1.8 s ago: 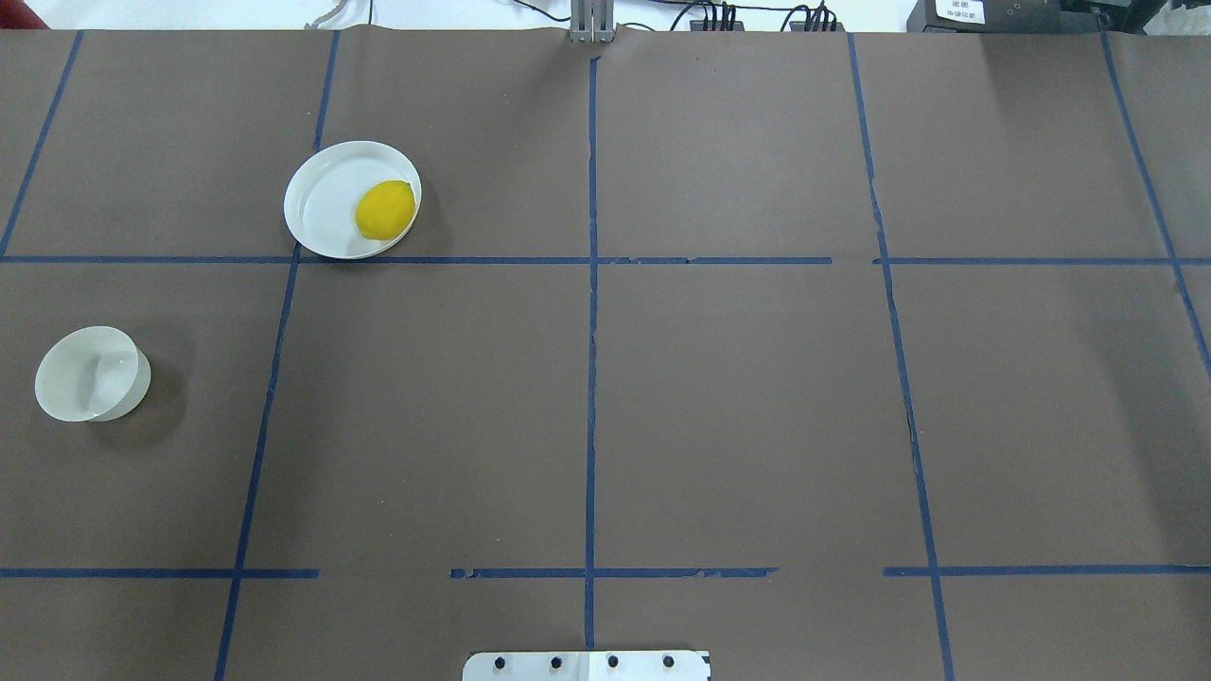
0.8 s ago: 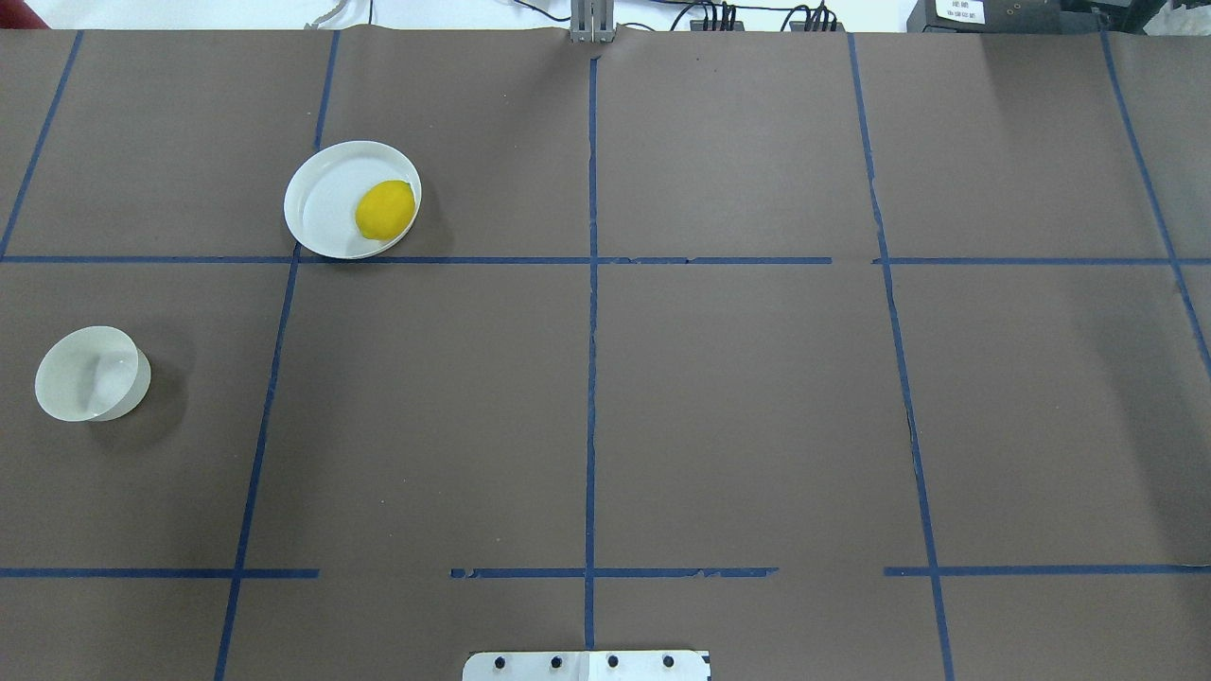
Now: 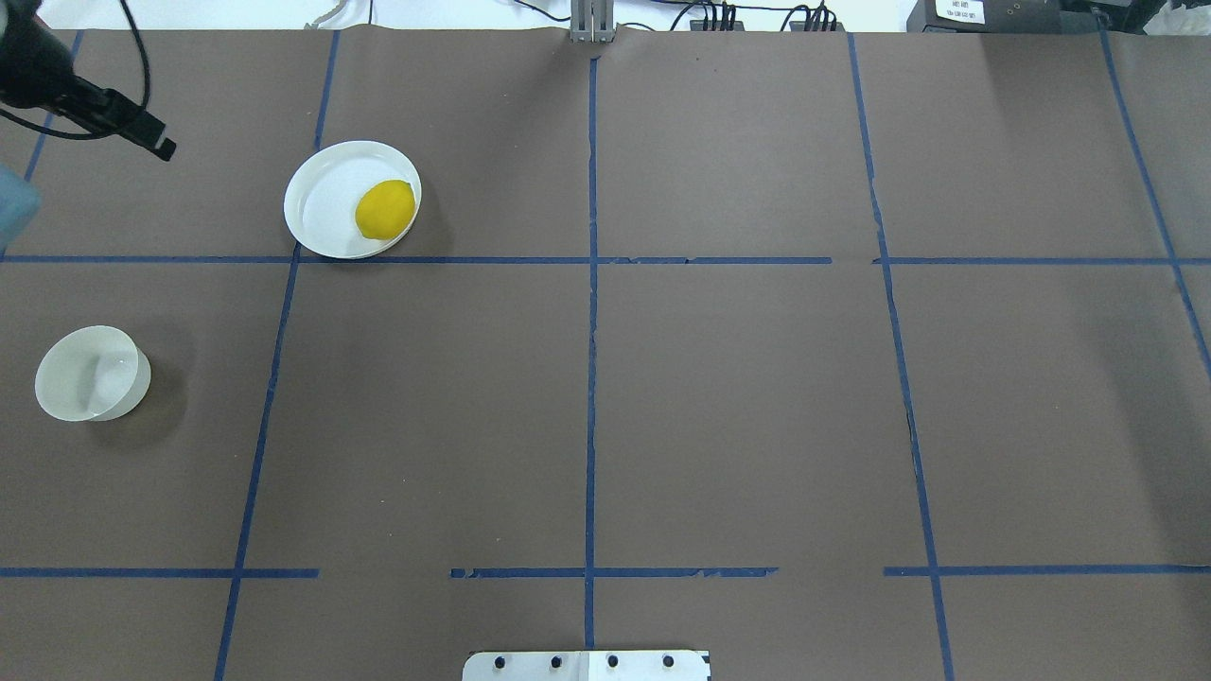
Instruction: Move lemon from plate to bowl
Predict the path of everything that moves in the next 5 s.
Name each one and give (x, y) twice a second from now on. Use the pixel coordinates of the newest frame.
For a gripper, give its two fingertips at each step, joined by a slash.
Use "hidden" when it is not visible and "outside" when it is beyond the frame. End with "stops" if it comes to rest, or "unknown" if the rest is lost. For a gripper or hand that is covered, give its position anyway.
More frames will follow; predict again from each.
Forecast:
yellow lemon: (384, 210) (384, 210) (384, 210) (384, 210) (384, 210) (384, 210) (378, 206) (300, 142) (188, 167) (68, 246) (10, 293)
black robot gripper: (172, 151)/(159, 144) (262, 164)/(242, 155) (352, 177)/(326, 166) (406, 189)/(371, 177) (415, 202)/(372, 187) (416, 213)/(368, 198) (407, 213)/(358, 197) (331, 144)/(272, 134) (224, 165)/(159, 158) (110, 239)/(43, 235) (49, 289)/(1, 288)

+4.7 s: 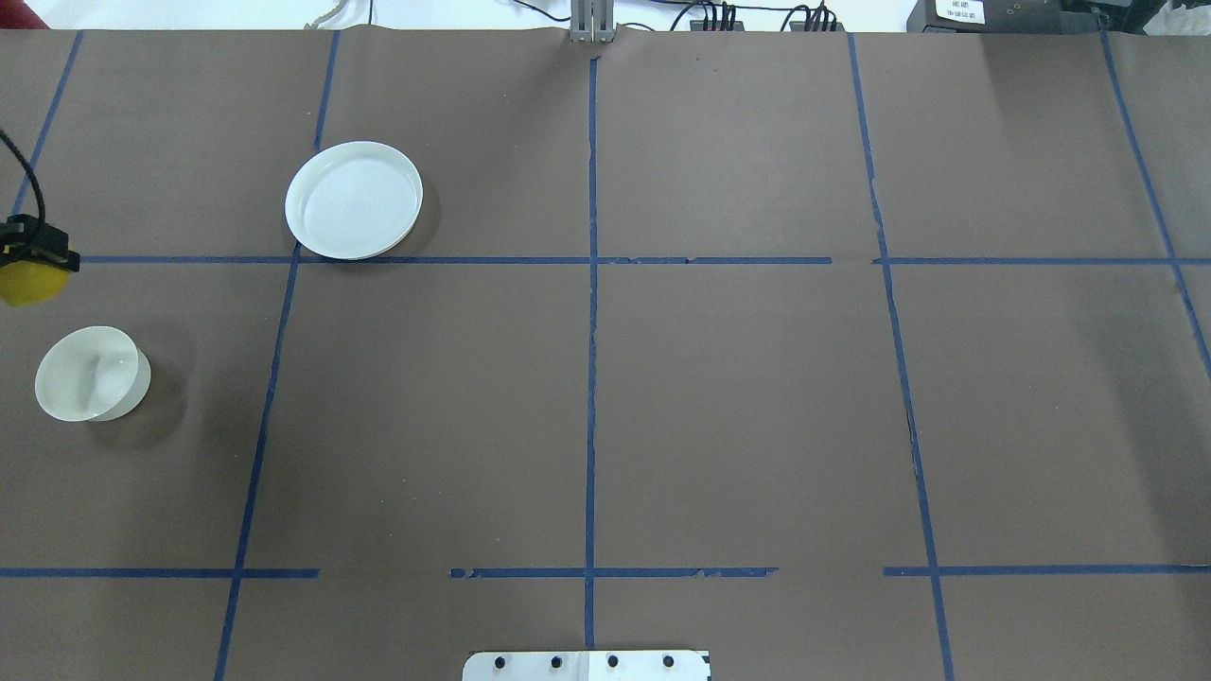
yellow lemon: (30, 270) (13, 306) (57, 349) (94, 374) (105, 375) stops
black robot gripper: (74, 263)/(6, 259) (51, 301)/(5, 302) (96, 340)/(39, 348) (125, 359)/(63, 371) (109, 352)/(54, 360) (93, 348)/(42, 352) outside outside outside outside outside

